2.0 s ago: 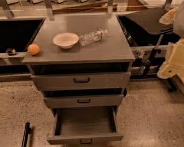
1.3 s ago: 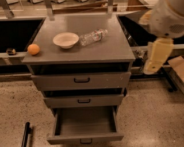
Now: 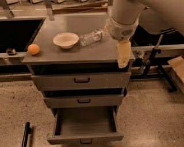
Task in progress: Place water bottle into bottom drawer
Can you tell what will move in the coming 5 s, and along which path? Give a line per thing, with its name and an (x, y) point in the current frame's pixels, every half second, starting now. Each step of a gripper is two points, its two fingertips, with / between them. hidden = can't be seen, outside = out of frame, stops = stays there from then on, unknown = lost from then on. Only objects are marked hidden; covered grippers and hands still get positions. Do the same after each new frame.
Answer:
clear plastic water bottle: (93, 37) (93, 37) (93, 37) (93, 37) (93, 37) (93, 37) (93, 37) (93, 38) (95, 39) (99, 37) (106, 31)
robot gripper with yellow fingers: (122, 67)/(105, 32) (119, 59)/(101, 35) (113, 53)/(97, 31) (110, 48)/(95, 27) (106, 47)/(91, 28) (102, 47)/(87, 29) (100, 47)/(86, 31) (98, 47)/(88, 34) (96, 45)/(89, 35) (98, 43)/(93, 34) (103, 37)/(101, 30)

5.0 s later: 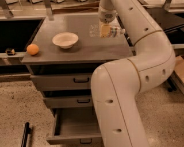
clear plastic water bottle: (106, 31) (105, 30) (103, 31) (102, 33) (103, 36) (103, 55) (103, 61) (98, 73) (93, 85) (92, 82) (89, 90)
robot gripper with yellow fingers: (103, 37)/(101, 30) (101, 36)/(100, 29) (99, 37)/(99, 30) (98, 39)/(97, 31) (99, 44)/(98, 34) (98, 62)/(98, 52) (98, 68)/(98, 58) (93, 79)/(93, 70) (89, 91)/(88, 82) (87, 88)/(87, 79) (84, 95)/(84, 87)

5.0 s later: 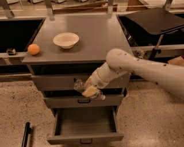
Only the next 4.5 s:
clear plastic water bottle: (89, 90) (86, 101) (85, 109) (86, 111) (89, 117) (89, 119) (89, 120) (89, 123) (90, 125) (89, 126)
robot gripper with yellow fingers: (84, 95)/(84, 87) (82, 106)/(82, 98) (82, 113)/(81, 105) (83, 115)/(83, 107) (86, 121)/(85, 113) (86, 123)/(86, 115) (86, 125)/(86, 117) (87, 127)/(87, 119) (88, 130)/(88, 121) (87, 131)/(87, 123)

